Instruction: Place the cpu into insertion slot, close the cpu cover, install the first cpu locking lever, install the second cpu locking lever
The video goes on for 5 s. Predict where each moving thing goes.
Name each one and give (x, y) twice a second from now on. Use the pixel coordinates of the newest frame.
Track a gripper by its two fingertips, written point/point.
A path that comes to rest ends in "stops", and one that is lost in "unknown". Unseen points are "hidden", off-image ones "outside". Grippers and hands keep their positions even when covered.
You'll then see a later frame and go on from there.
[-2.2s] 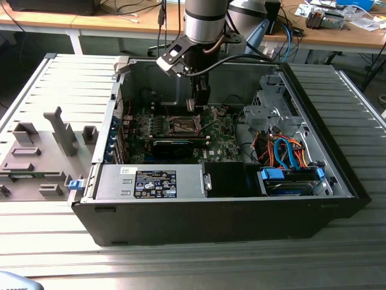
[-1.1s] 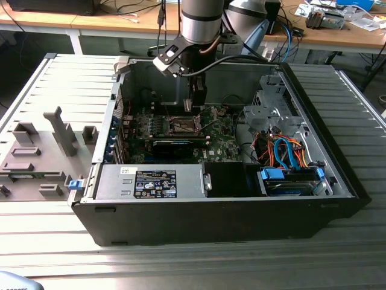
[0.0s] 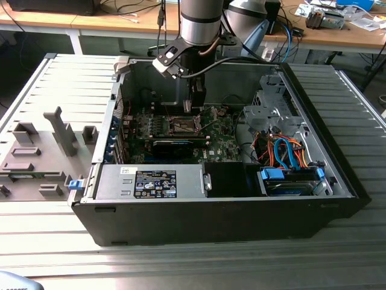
silver cpu chip: (189, 106) (189, 106) (188, 107) (188, 108) (188, 109) (186, 111) (185, 113) (184, 114) (184, 116) (183, 118) (183, 120)
gripper: (195, 114)/(193, 103) (195, 115)/(193, 103) (194, 115)/(192, 103) (194, 116)/(192, 105) (193, 118)/(191, 106) (191, 120)/(190, 108) (190, 122)/(188, 110) (189, 123)/(188, 112) (188, 125)/(187, 113) (187, 126)/(186, 115) (186, 128)/(185, 116)

